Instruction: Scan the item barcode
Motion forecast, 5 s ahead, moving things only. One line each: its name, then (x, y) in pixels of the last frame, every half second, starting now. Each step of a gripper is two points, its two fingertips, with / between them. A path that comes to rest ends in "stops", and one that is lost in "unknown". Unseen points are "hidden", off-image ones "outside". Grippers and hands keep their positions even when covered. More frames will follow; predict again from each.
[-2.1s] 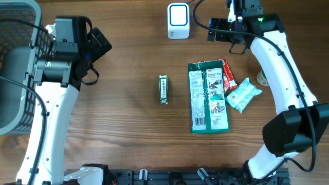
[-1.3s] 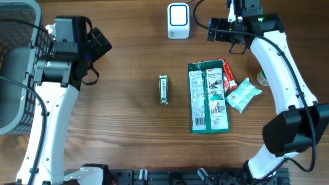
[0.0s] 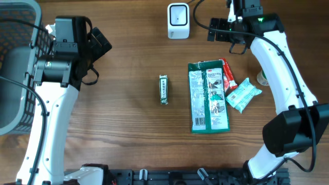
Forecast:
robot's right gripper: (210, 32)/(235, 34) (210, 32)/(235, 34) (210, 32)/(235, 34) (210, 32)/(235, 34) (210, 32)/(235, 34) (210, 32)/(235, 34) (218, 21)/(247, 24) (276, 38)/(318, 37) (262, 77)/(300, 78) (266, 104)/(304, 104) (274, 83)/(325, 71)

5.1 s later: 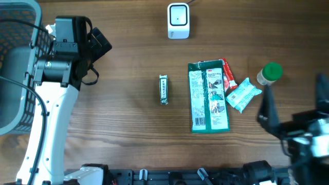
robot's left gripper: (76, 57)/(101, 39) (76, 57)/(101, 39) (76, 57)/(101, 39) (76, 57)/(101, 39) (51, 59)/(78, 38) (10, 150)/(38, 130) (33, 122)/(58, 116) (67, 91)/(89, 90) (82, 100)/(104, 94) (84, 98)/(111, 97) (83, 98)/(111, 97)
robot's right gripper: (263, 85)/(312, 73) (231, 95)/(264, 87) (226, 99)/(254, 92) stops

